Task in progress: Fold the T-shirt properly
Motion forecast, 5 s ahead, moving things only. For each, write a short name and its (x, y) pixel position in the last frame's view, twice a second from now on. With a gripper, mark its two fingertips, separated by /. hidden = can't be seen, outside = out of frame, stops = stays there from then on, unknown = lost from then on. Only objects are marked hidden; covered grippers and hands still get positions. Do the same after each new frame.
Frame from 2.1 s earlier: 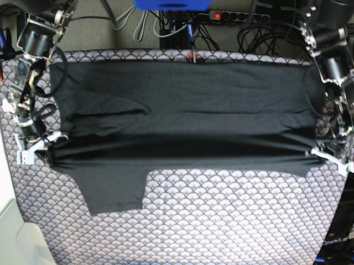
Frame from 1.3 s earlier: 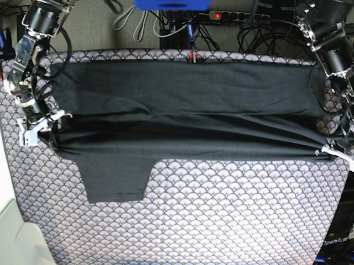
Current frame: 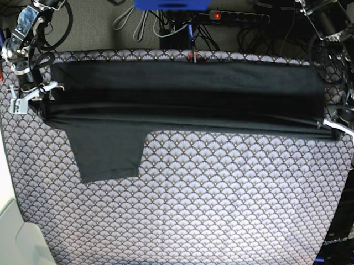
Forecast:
dark grey T-shirt: (178, 103) (177, 100) (175, 98) (174, 96) (174, 93) (173, 93) (172, 93) stops
robot's left gripper: (340, 136)/(340, 136) (336, 129)/(336, 130) (329, 108)/(328, 109) (330, 100)/(329, 100) (335, 106)/(335, 106) (333, 101)/(332, 101) (332, 91)/(331, 91) (333, 83)/(326, 83) (334, 82)/(325, 82) (334, 81)/(325, 81) (336, 78)/(327, 78)
robot's right gripper: (46, 116)/(45, 116) (46, 110)/(45, 110) (52, 92)/(51, 92) (50, 91)/(49, 91) (53, 84)/(52, 84) (51, 81)/(50, 81) (50, 77)/(49, 77) (52, 73)/(50, 73) (57, 72)/(46, 75) (32, 78)/(21, 79) (43, 105)/(32, 107)

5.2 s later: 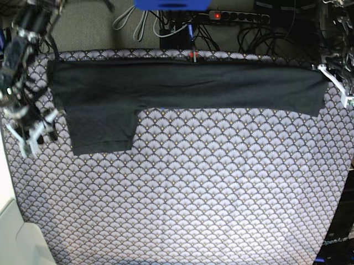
dark grey T-shirt: (170, 92) (170, 92) (170, 92) (171, 91) (175, 89) (180, 88) (182, 87) stops
robot's right gripper: (56, 134)/(44, 138) (74, 147)/(64, 149) (81, 147)/(71, 149) (69, 141)/(69, 141) (67, 135)/(66, 135) (59, 114)/(58, 115) (49, 98)/(48, 99) (44, 88)/(43, 88) (54, 75)/(53, 75) (55, 65)/(54, 66) (57, 61)/(56, 61)

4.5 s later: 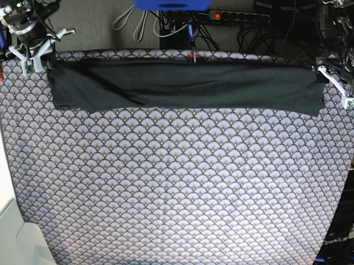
dark grey T-shirt: (184, 86) (184, 86) (184, 86) (184, 86) (184, 86) (184, 86) (184, 86) (184, 86) (182, 85) (174, 85) (165, 85)
robot's left gripper: (342, 80)/(322, 80) (342, 80)/(322, 80) (342, 80)/(322, 81) (342, 80)/(322, 81) (342, 80)/(322, 81) (343, 90)/(323, 90) (331, 92)/(313, 95) (323, 91)/(306, 94) (312, 92)/(310, 92) (300, 109)/(297, 109) (252, 108)/(249, 107)
robot's right gripper: (55, 65)/(54, 66) (57, 61)/(56, 61) (54, 64)/(53, 65) (59, 64)/(47, 66) (40, 68)/(28, 69) (74, 80)/(62, 85) (80, 80)/(68, 84) stops

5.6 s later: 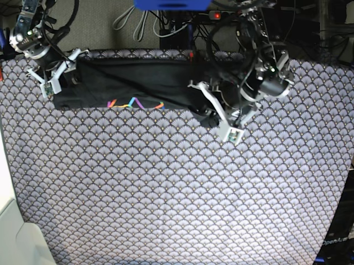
dark grey T-shirt: (153, 85) (149, 84) (149, 84) (149, 85) (149, 86) (149, 86) (149, 86) (149, 86) (150, 86) (161, 87) (174, 87)
robot's left gripper: (206, 111)/(203, 111) (187, 101)/(185, 100) (189, 103)/(184, 101) (202, 114)/(178, 108) (264, 109)/(261, 109) (272, 106)/(269, 106) (272, 107)/(269, 107) (272, 107)/(269, 107) (303, 107)/(300, 107) (321, 105)/(319, 105) (353, 99)/(351, 100)
robot's right gripper: (80, 80)/(68, 84) (80, 79)/(68, 83) (80, 79)/(68, 83) (80, 79)/(68, 83) (70, 87)/(58, 92) (59, 89)/(47, 92) (64, 85)/(52, 86) (68, 83)/(57, 86) (66, 87)/(63, 88) (85, 99)/(82, 101) (134, 95)/(131, 97)

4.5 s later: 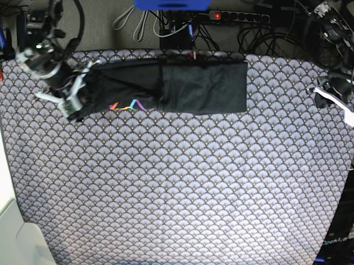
dark grey T-shirt: (161, 87) (174, 87) (187, 87) (192, 90) (194, 88) (196, 88) (199, 86) (198, 86) stops
robot's left gripper: (321, 105)/(319, 105) (353, 99)/(351, 100) outside/(352, 99) (353, 95)/(352, 96) outside/(352, 92) outside/(352, 90) outside/(353, 89) outside/(352, 89) outside/(352, 90) (352, 90)/(343, 92) (353, 90)/(343, 93)
robot's right gripper: (85, 99)/(82, 101) (134, 95)/(131, 97) (187, 100)/(184, 103) (207, 100)/(205, 103) (222, 87)/(221, 90) (224, 91)/(223, 95) (236, 85)/(235, 89) (242, 89)/(238, 105) (237, 101)/(235, 106) (229, 85)/(228, 86) (231, 90)/(230, 91)

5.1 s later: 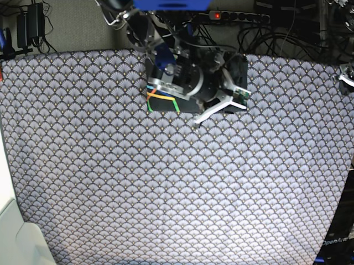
dark grey T-shirt: (197, 84) (197, 84) (197, 84) (197, 84) (196, 84) (196, 84) (195, 84) (189, 88) (176, 96) (158, 108) (148, 112)
robot's left gripper: (353, 90)/(344, 93) (351, 86)/(342, 89) (347, 105)/(328, 108) (258, 115)/(241, 114) (252, 98)/(235, 99) (241, 93)/(227, 96) (224, 89)/(213, 91) (218, 93)/(214, 93) (208, 118)/(204, 116) (172, 136)/(169, 132) (144, 141)/(142, 136)
robot's right gripper: (235, 97)/(235, 98) (229, 98)/(229, 99) (216, 124)/(216, 125) (153, 133)/(152, 134) (149, 132)/(148, 133) (149, 134)/(148, 134) (148, 134)/(148, 135) (100, 156)/(99, 157) (31, 151)/(30, 152) outside outside

